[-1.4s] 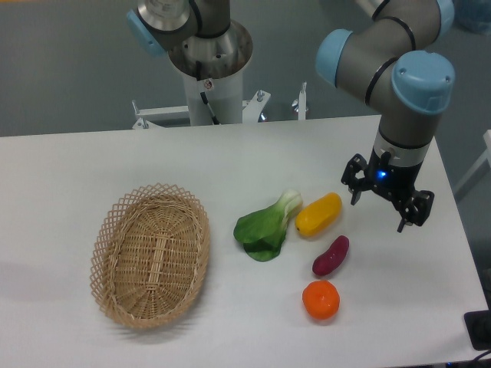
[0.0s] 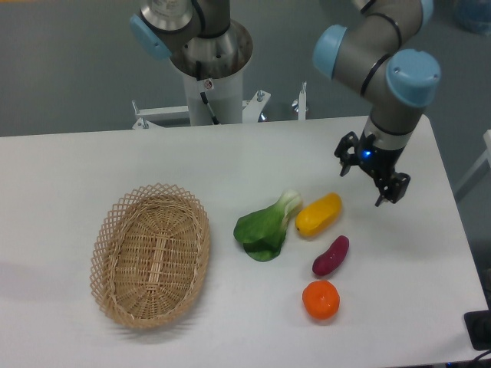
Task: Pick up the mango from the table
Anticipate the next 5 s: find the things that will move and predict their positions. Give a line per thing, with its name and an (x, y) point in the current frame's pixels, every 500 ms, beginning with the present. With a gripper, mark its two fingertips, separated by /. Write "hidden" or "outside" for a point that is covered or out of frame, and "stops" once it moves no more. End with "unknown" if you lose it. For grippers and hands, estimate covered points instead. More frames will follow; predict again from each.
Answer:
yellow mango: (318, 215) (318, 215) (318, 215) (317, 215) (316, 216) (322, 218) (328, 228) (322, 229) (321, 225) stops
gripper: (377, 201)/(344, 174) (348, 212)/(320, 185) (340, 213)/(311, 187) (337, 220)/(309, 194) (330, 219)/(314, 204) (335, 218)/(322, 207) (344, 229)/(326, 219) (337, 228)/(315, 220) (337, 222)/(314, 215) (334, 224)/(310, 216) (334, 224)/(310, 216)

